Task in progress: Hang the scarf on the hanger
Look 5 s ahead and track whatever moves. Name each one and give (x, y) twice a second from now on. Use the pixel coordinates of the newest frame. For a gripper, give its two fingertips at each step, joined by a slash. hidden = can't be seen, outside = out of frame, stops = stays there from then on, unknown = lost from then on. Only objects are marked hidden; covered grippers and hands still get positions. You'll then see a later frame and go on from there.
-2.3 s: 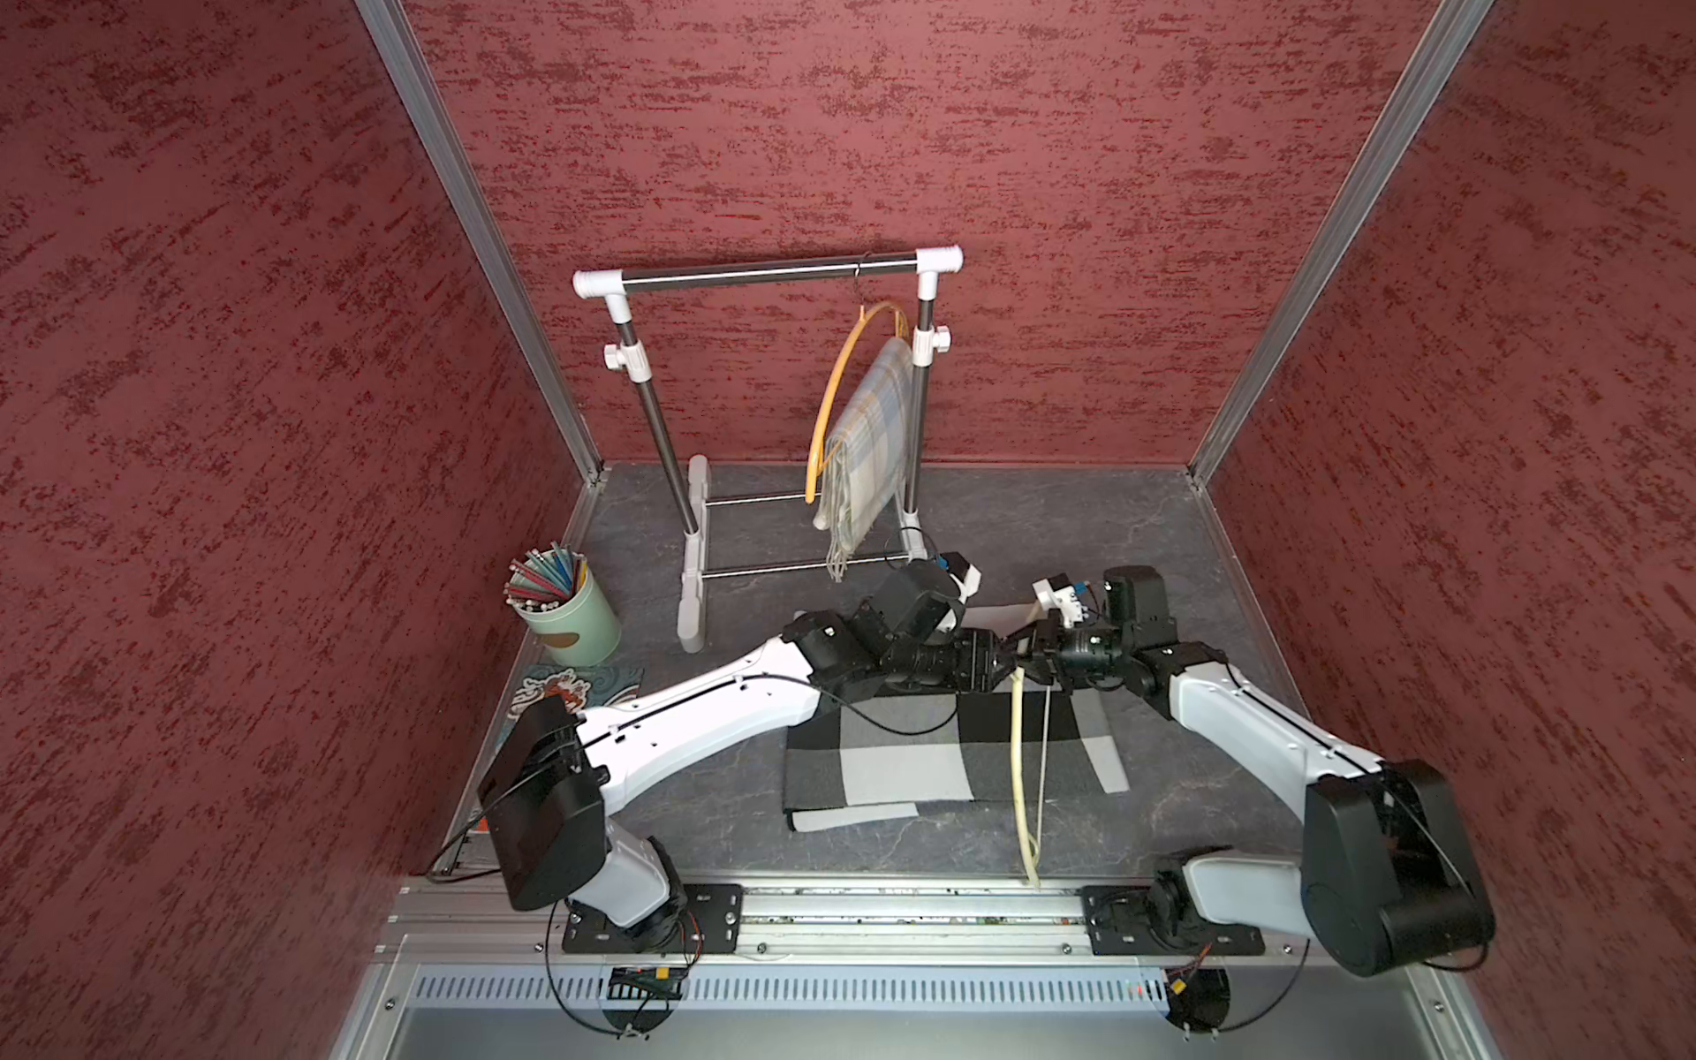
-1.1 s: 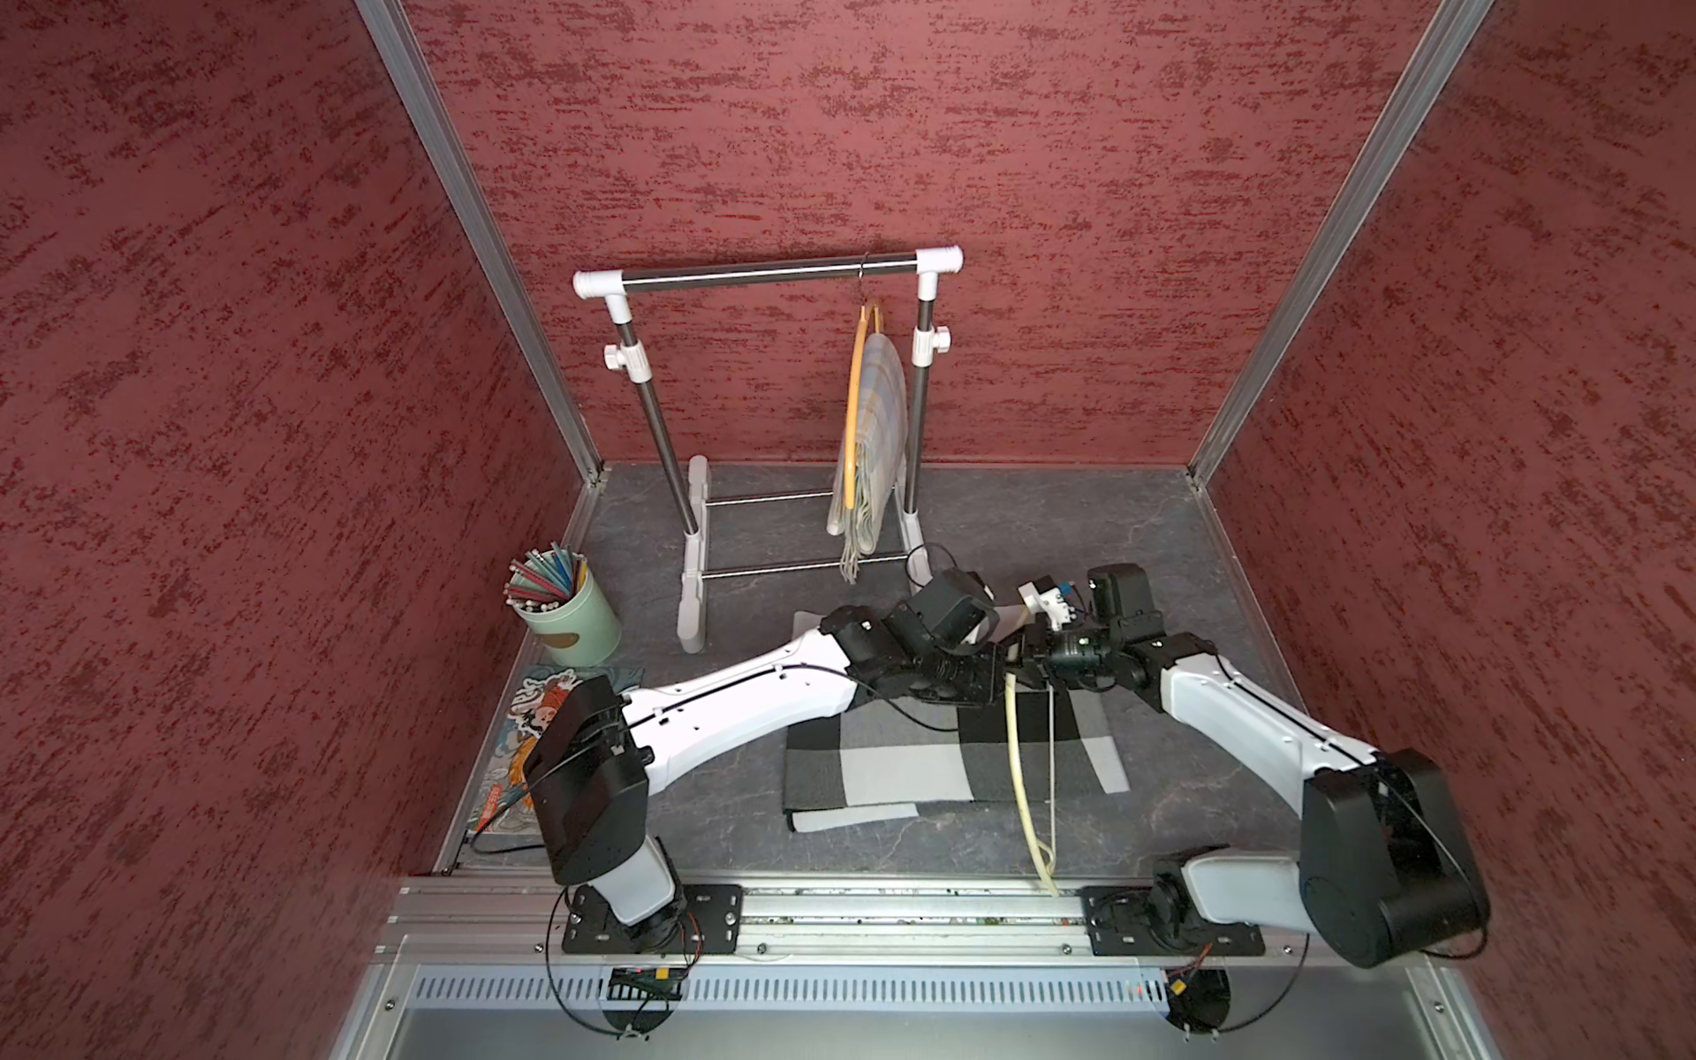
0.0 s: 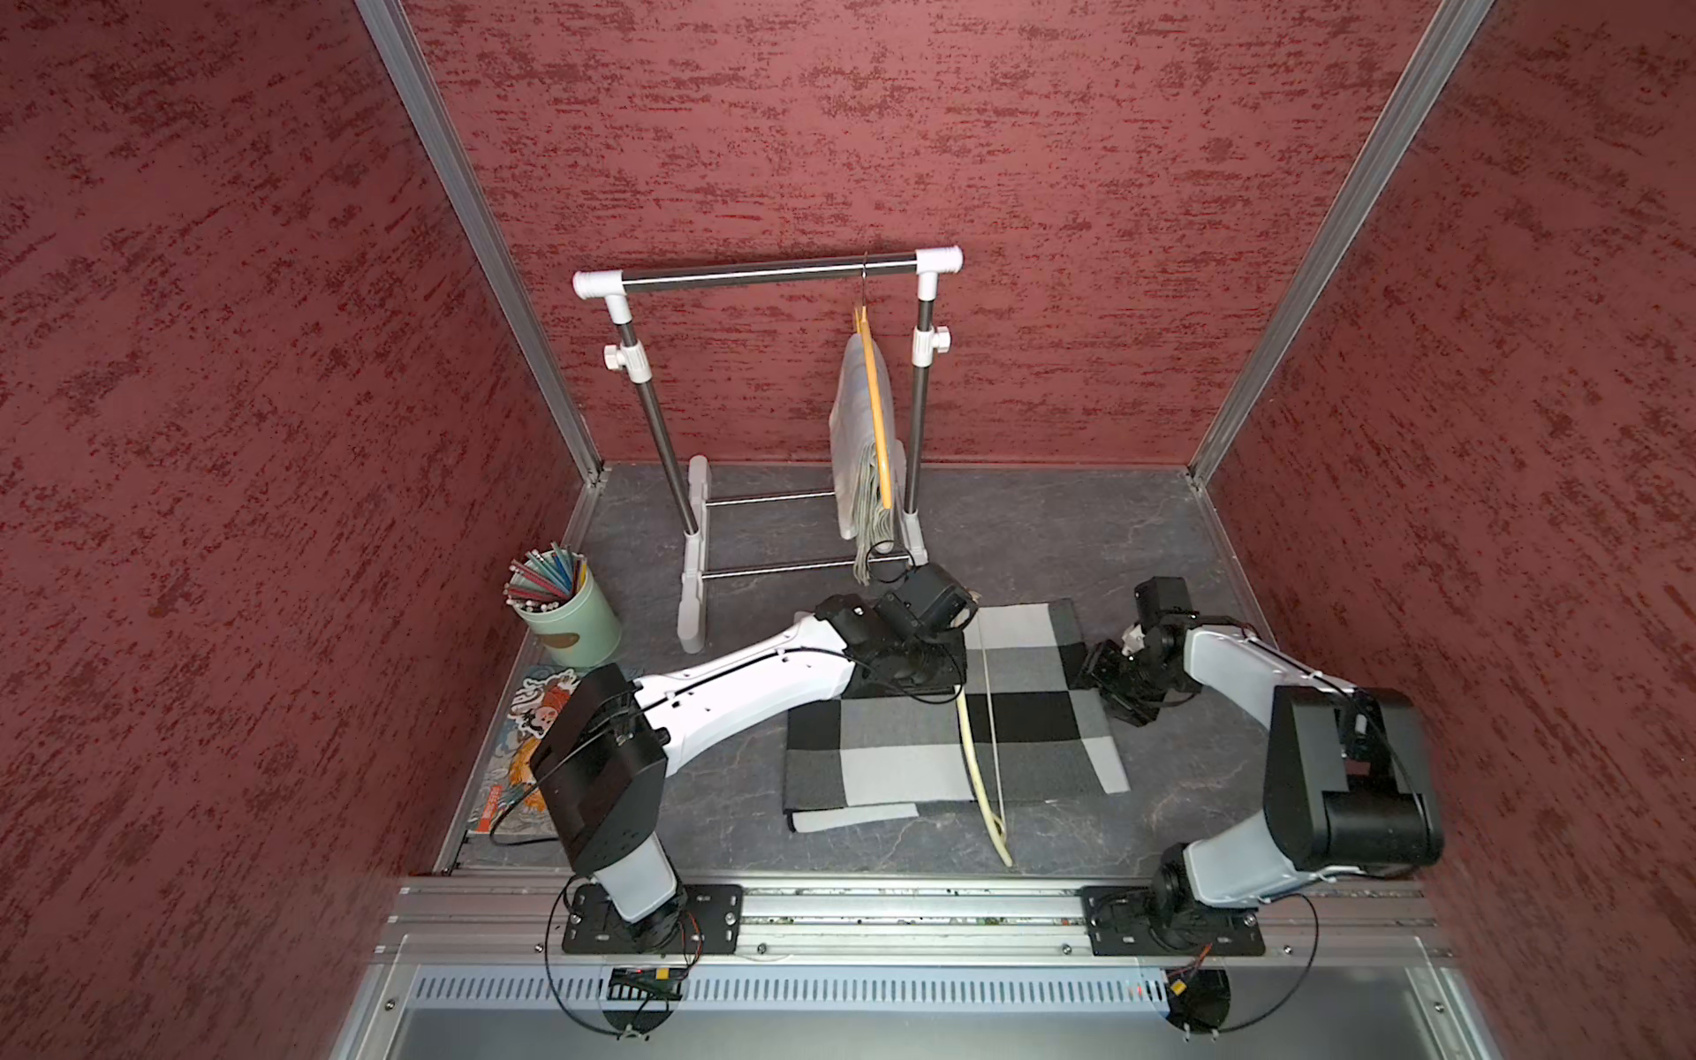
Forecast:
black, grey and white checkered scarf: (946, 718) (926, 723) (901, 726) (901, 720) (909, 720) (914, 722) (917, 723) (918, 725) stops
robot's right gripper: (1071, 686)/(1101, 710) (1011, 676)/(1013, 679) (932, 725)/(935, 727) (943, 682)/(965, 702) (989, 686)/(1000, 700) (999, 761)/(1012, 771) (1020, 707)/(1038, 715) (990, 751)/(1007, 763) (967, 732)/(984, 749) (991, 653)/(991, 653) (975, 644)/(984, 656)

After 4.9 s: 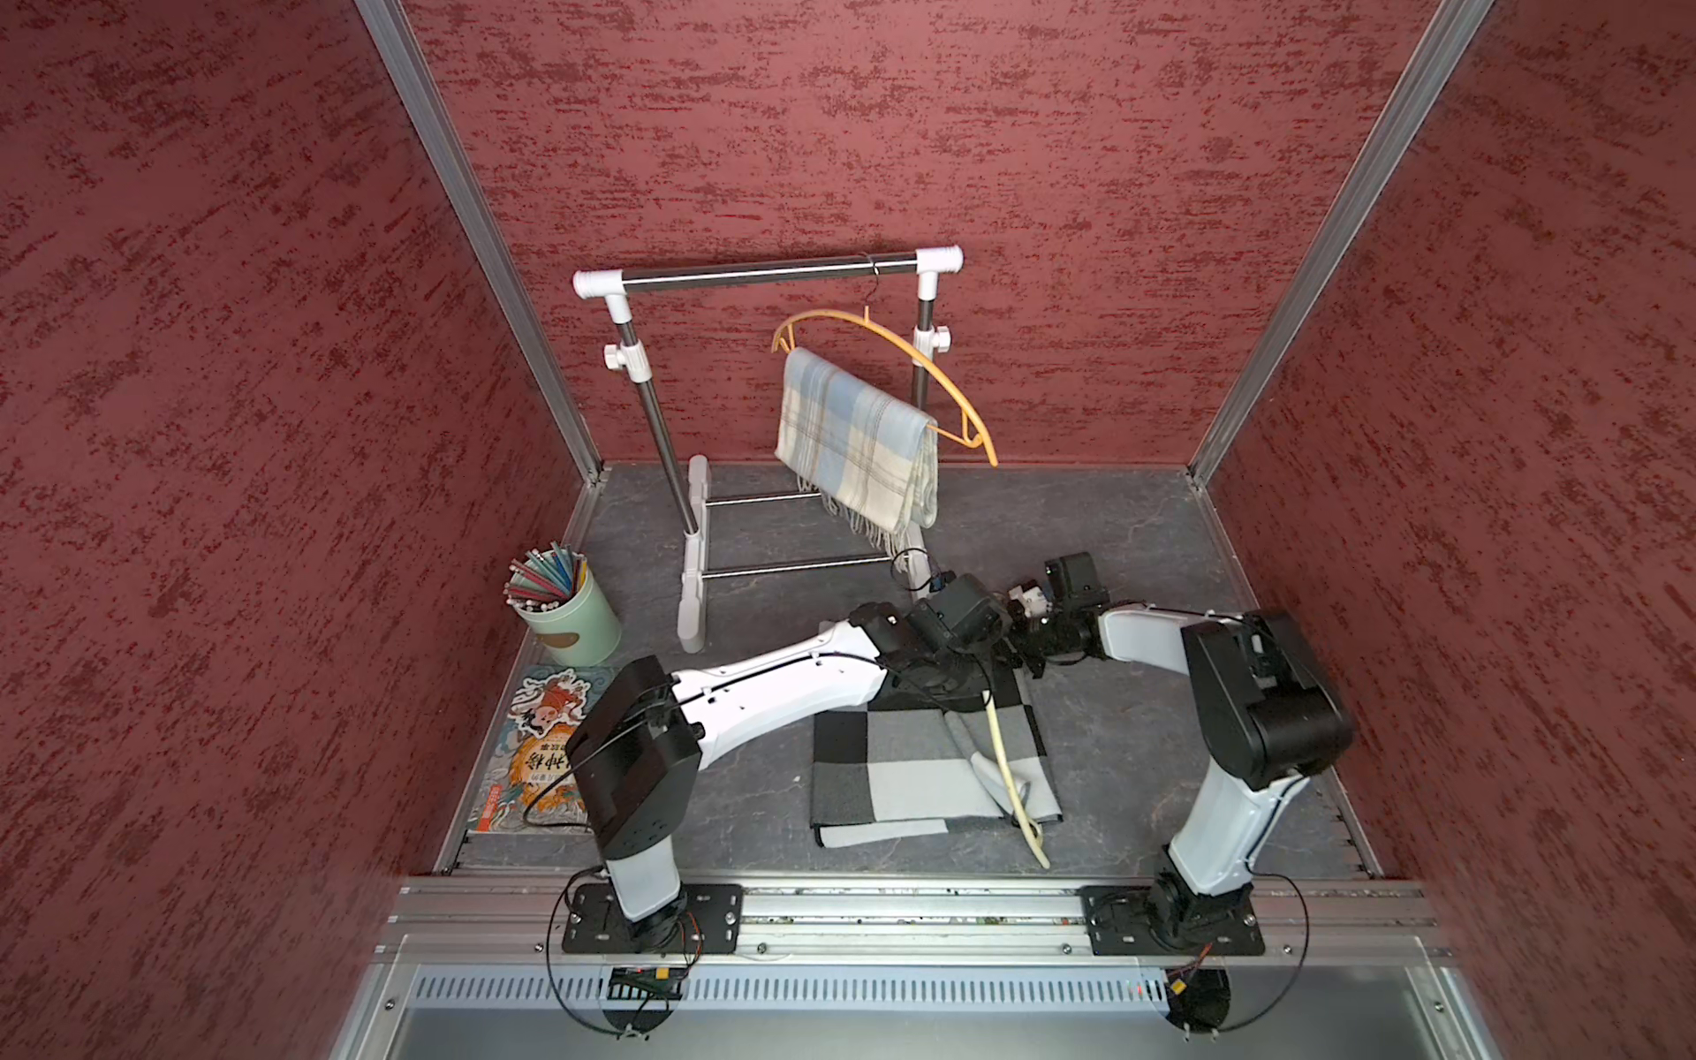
black, grey and white checkered scarf: (928, 734) (928, 734) (928, 734) (928, 734) (928, 734) (928, 733) (928, 731) (928, 731) (917, 731) (904, 727) (890, 721)
cream curved hanger: (1007, 729) (1007, 729) (1036, 726) (1057, 726) (1063, 723) (1057, 721) (1052, 718) (1048, 723) (1043, 721) (1022, 707) (996, 689)
robot's left gripper: (978, 678)/(980, 678) (974, 682)/(996, 679) (1051, 680)/(1088, 675) (1088, 680)/(1129, 680) (1027, 692)/(1064, 695) (934, 696)/(972, 690) (934, 741)/(974, 730) (961, 725)/(976, 720) (942, 705)/(943, 705) (865, 729)/(867, 729) (811, 713)/(812, 712)
robot's right gripper: (969, 647)/(970, 649) (1015, 635)/(1042, 661) (1040, 601)/(1053, 646) (1059, 588)/(1066, 636) (1070, 605)/(1091, 646) (1073, 650)/(1095, 673) (1081, 669)/(1083, 672) (1074, 671)/(1076, 673) (1073, 673)/(1075, 674) (1051, 682)/(1053, 683) (1033, 621)/(1035, 623)

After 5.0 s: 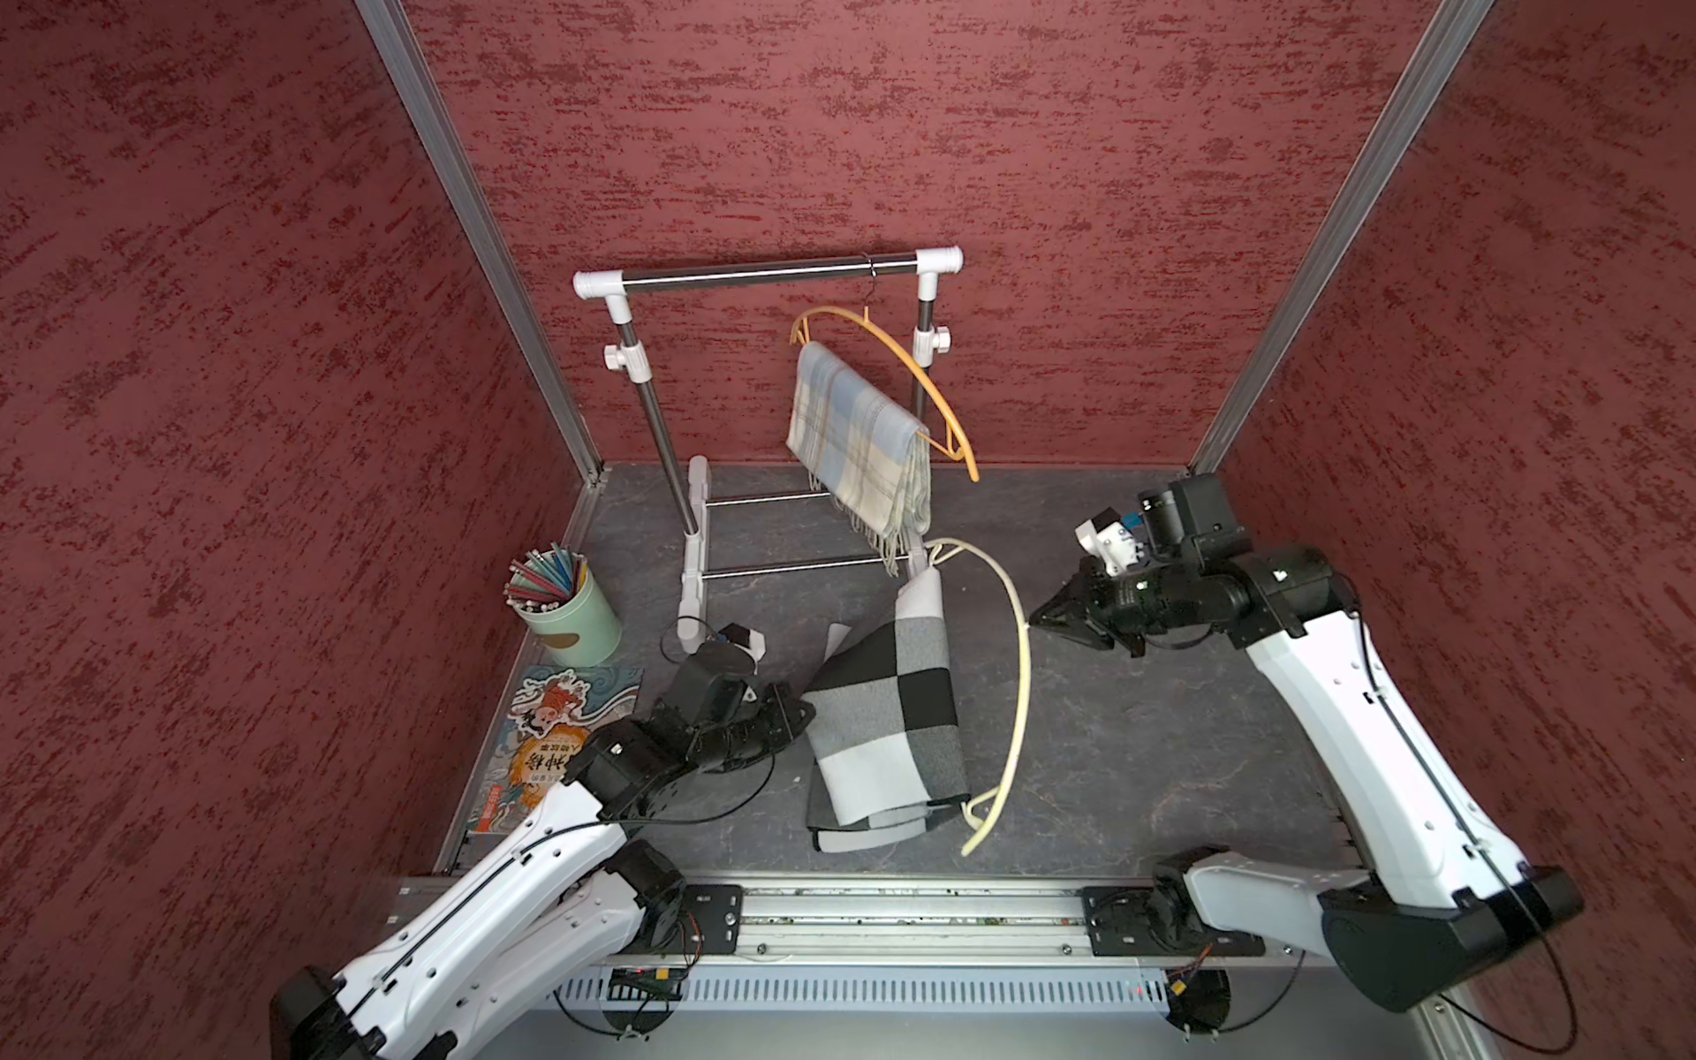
black, grey and white checkered scarf: (890, 721) (914, 692) (928, 665) (936, 661) (935, 663) (926, 673) (917, 682) (908, 692) (930, 688) (961, 676) (953, 676)
cream curved hanger: (996, 689) (1004, 662) (999, 633) (999, 625) (1001, 626) (1005, 633) (1012, 641) (1018, 655) stops
robot's left gripper: (811, 713)/(812, 712) (839, 704)/(840, 703) (876, 702)/(878, 701) (897, 710)/(899, 709) (898, 713)/(899, 712) (881, 717)/(882, 716) (850, 715)/(851, 714) (821, 684)/(822, 683) (816, 733)/(821, 729) (811, 685)/(845, 667) (1002, 687)/(1055, 716)
robot's right gripper: (1033, 621)/(1035, 623) (1047, 580)/(1050, 582) (1036, 545)/(1039, 546) (1034, 539)/(1037, 541) (1035, 539)/(1038, 541) (1038, 548)/(1040, 550) (1040, 553)/(1043, 554) (1046, 574)/(1048, 575) stops

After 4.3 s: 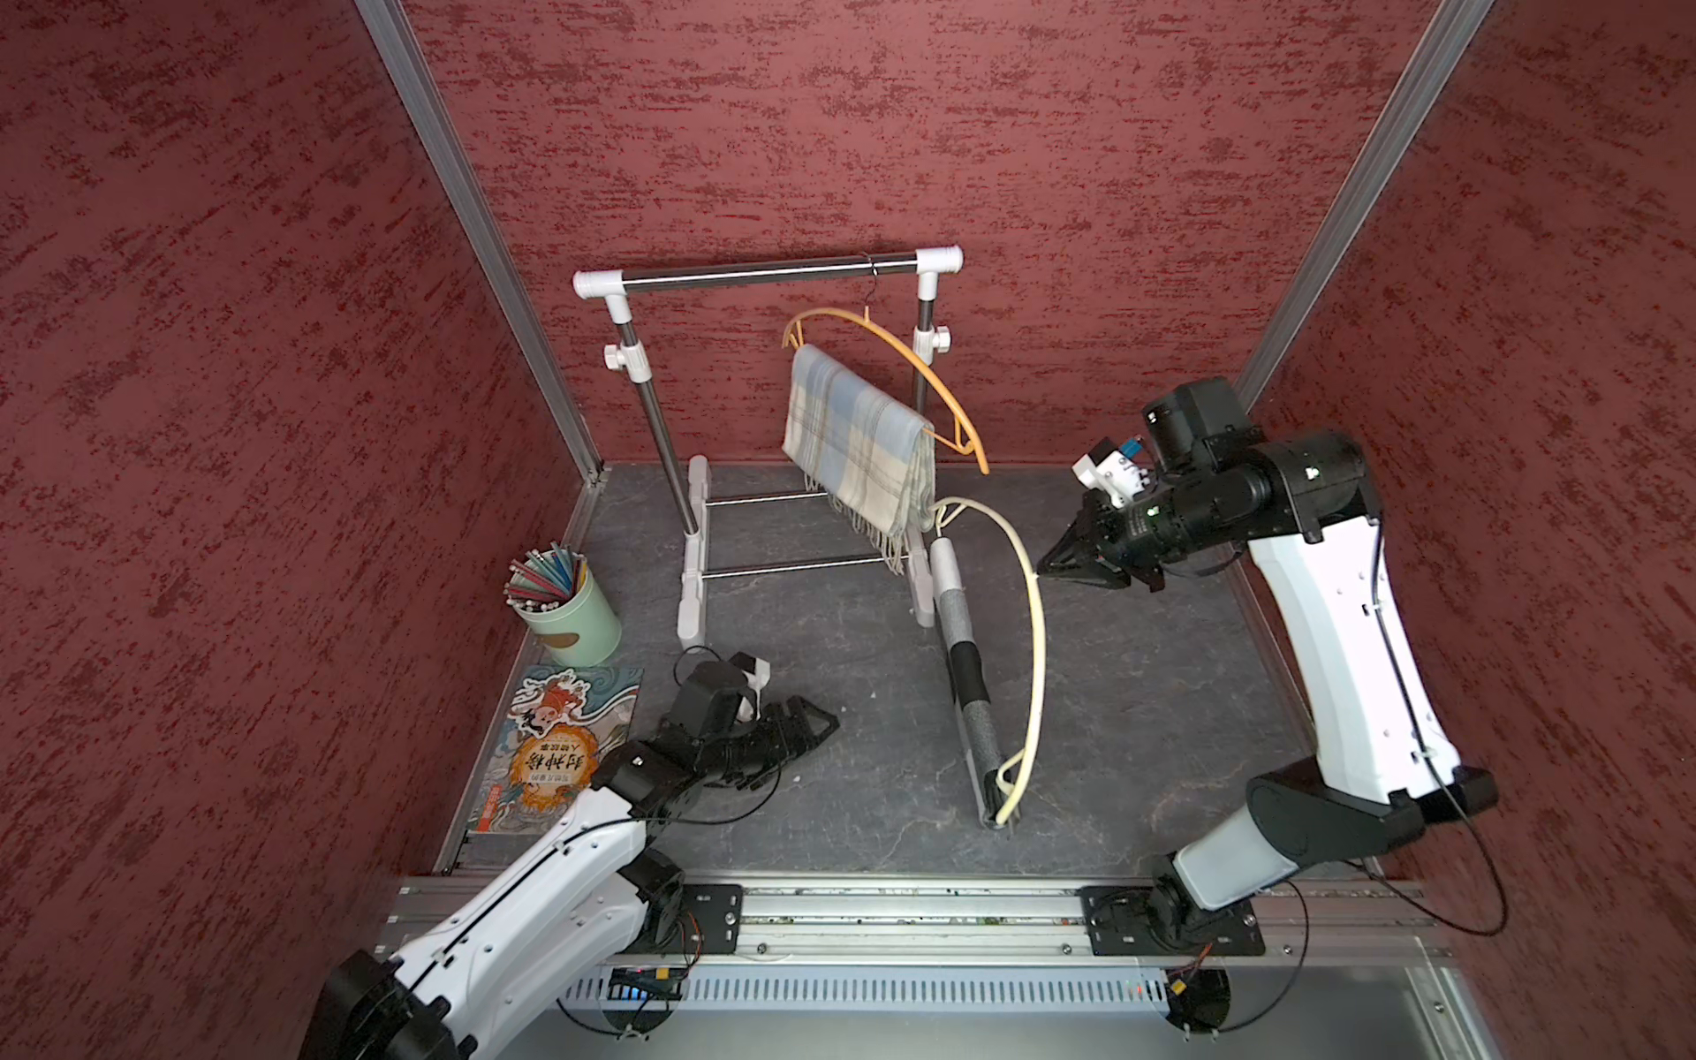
black, grey and white checkered scarf: (965, 676) (957, 676) (949, 676) (904, 674) (804, 667) (784, 615) (760, 517) (739, 503) (708, 440) (739, 482) (697, 450)
cream curved hanger: (1010, 655) (1010, 655) (1010, 655) (958, 662) (825, 629) (776, 509) (742, 397) (713, 413) (705, 392) (726, 408) (692, 405)
robot's left gripper: (800, 750)/(837, 724) (931, 663)/(975, 675) (1026, 720)/(1056, 735) (998, 732)/(1003, 735) (882, 695)/(886, 696) (818, 510)/(819, 507) (778, 395)/(778, 391) (750, 450)/(751, 410) (652, 619)/(700, 589) (609, 689)/(667, 654) (660, 595)/(722, 588)
robot's right gripper: (1043, 569)/(1045, 571) (1045, 581)/(1048, 582) (1045, 579)/(1047, 580) (1030, 557)/(1080, 579) (1114, 583)/(1159, 568) (1089, 602)/(1130, 585) (1074, 629)/(1113, 615) (1073, 624)/(1111, 611) (1053, 641)/(1112, 651) (1076, 634)/(1141, 638) (1090, 594)/(1151, 600)

